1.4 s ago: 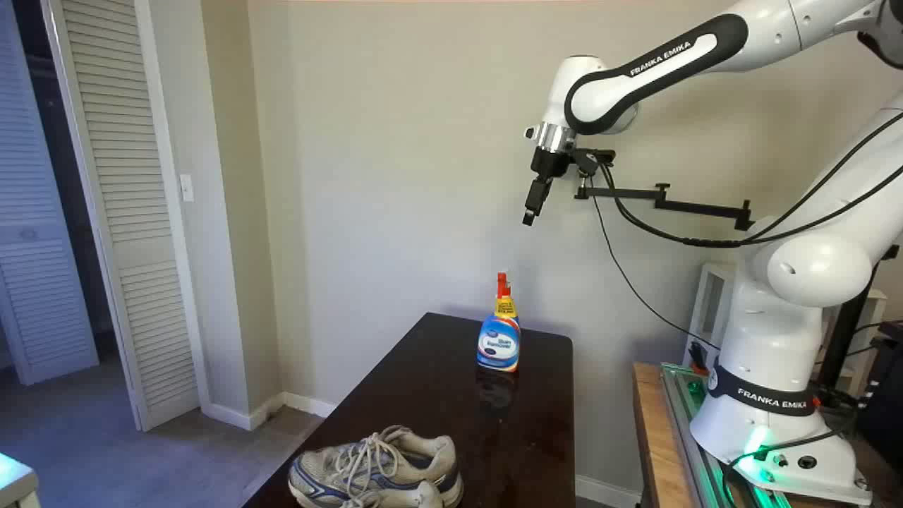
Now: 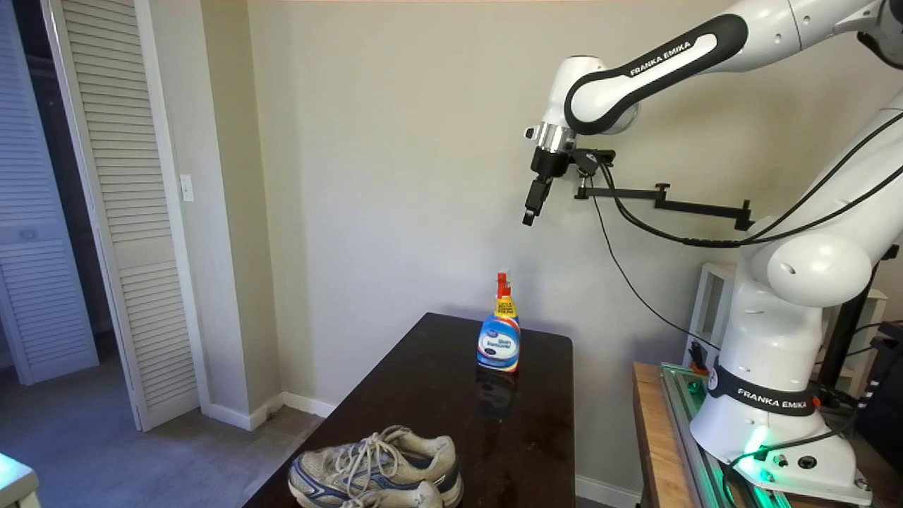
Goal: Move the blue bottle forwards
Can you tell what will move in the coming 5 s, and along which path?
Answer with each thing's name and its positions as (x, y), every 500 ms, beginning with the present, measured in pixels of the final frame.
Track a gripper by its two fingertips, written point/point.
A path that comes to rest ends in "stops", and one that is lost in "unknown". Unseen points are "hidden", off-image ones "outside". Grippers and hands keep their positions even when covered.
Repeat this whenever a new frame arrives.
gripper: (534, 215)/(527, 224) (534, 215)/(527, 224) (534, 215)/(527, 224) (532, 232)/(539, 244) (520, 243)/(538, 255) (513, 244)/(536, 257) (490, 260)/(521, 269) (480, 259)/(510, 264) (482, 260)/(512, 265) (499, 274)/(531, 279) (502, 290)/(524, 293)

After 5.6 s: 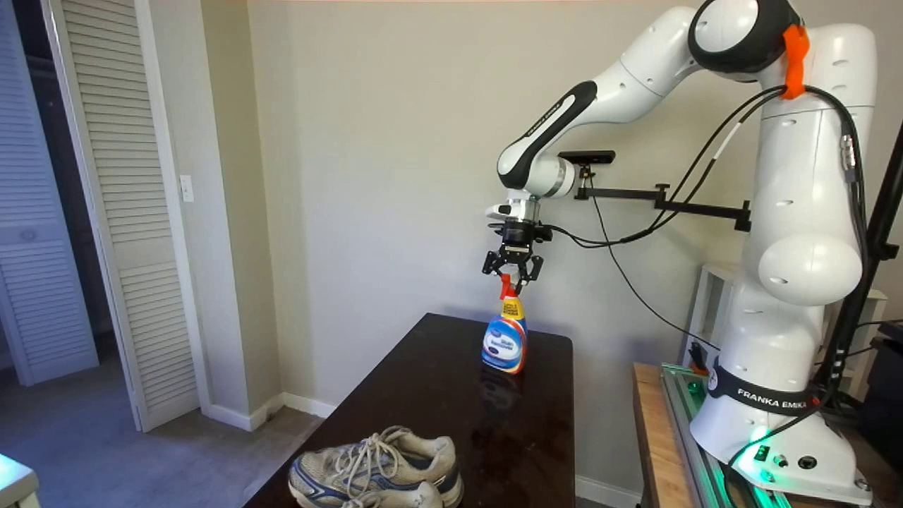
blue spray bottle: (505, 333) (459, 317) (444, 314) stops
gripper: (503, 293)/(517, 295) (460, 277)/(474, 280) (446, 278)/(460, 278) (437, 270)/(451, 270) (437, 271)/(451, 271) (442, 277)/(457, 277) (430, 256)/(460, 257) (443, 223)/(471, 229) (483, 220)/(505, 226) (496, 228)/(516, 234) (500, 248)/(517, 252)

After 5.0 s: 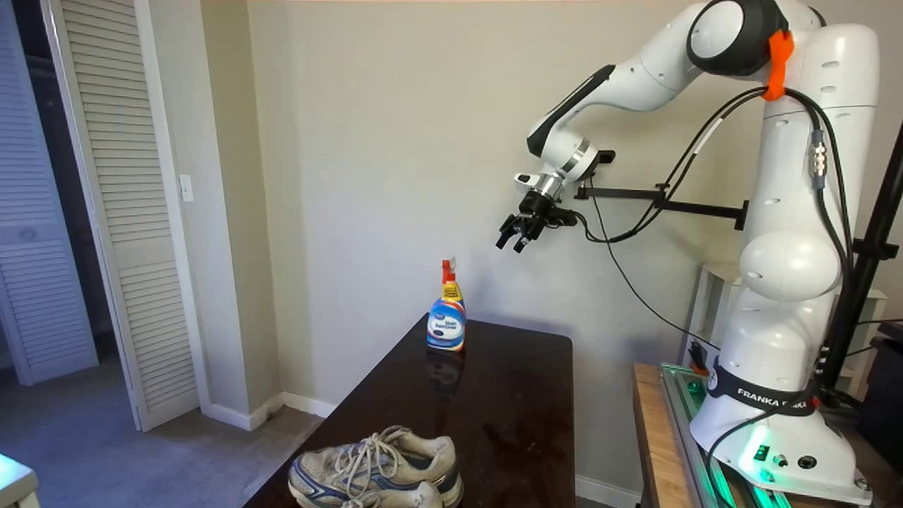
gripper: (500, 248)/(517, 252) (501, 267)/(511, 272) (496, 262)/(499, 264) (492, 267)/(490, 268) (480, 276)/(479, 278) (487, 276)/(483, 280) (486, 276)/(483, 280) (482, 280)/(477, 282) (473, 286)/(470, 286) (463, 285)/(458, 285) (456, 285)/(451, 285)

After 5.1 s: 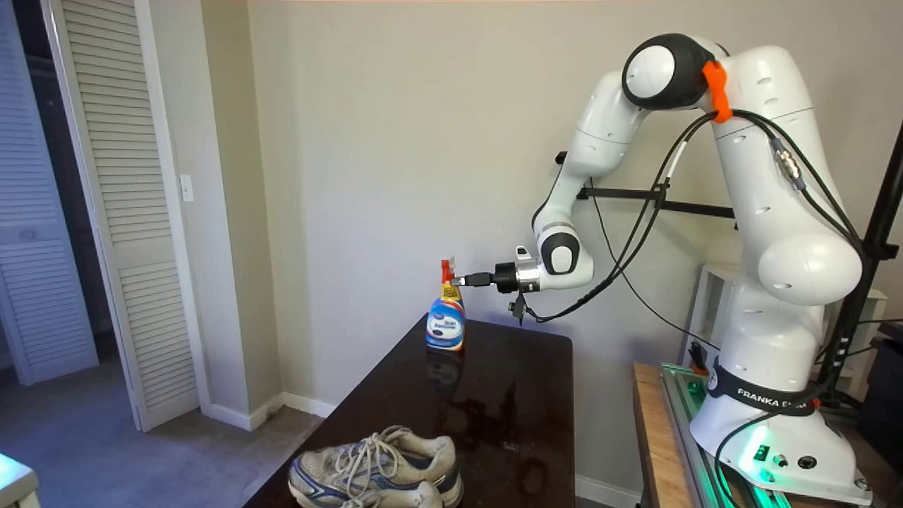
gripper: (456, 285)/(451, 285) (456, 285)/(451, 285) (456, 285)/(451, 285) (456, 285)/(451, 285) (457, 285)/(452, 284) (455, 283)/(450, 281) (450, 277)/(444, 276) (440, 279)/(433, 278) (435, 279)/(427, 278) (428, 276)/(424, 276) (427, 278)/(426, 278)

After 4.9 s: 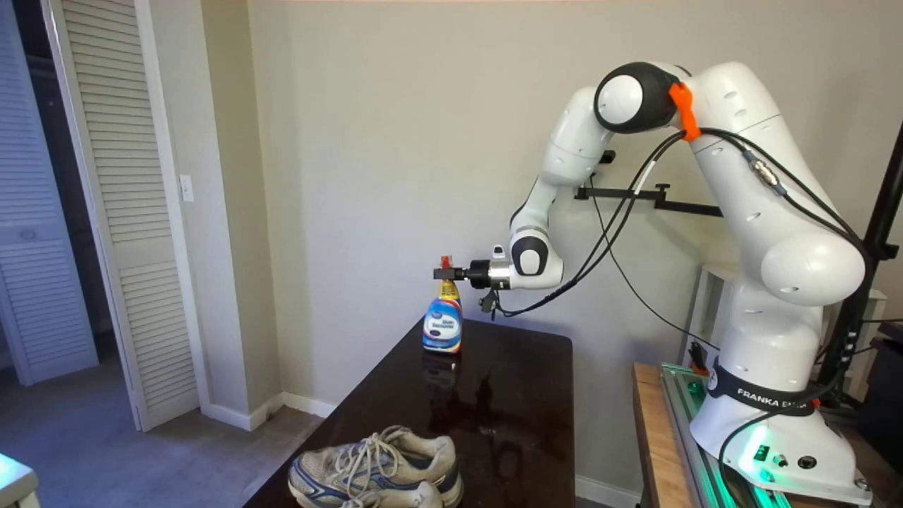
gripper: (427, 277)/(425, 277) (426, 279)/(424, 278) (428, 280)/(422, 280) (434, 279)/(425, 279) (440, 277)/(432, 279) (456, 270)/(447, 275) (458, 264)/(449, 269) (456, 275)/(452, 281) (463, 278)/(462, 284) (467, 286)/(466, 293) (477, 281)/(476, 292)

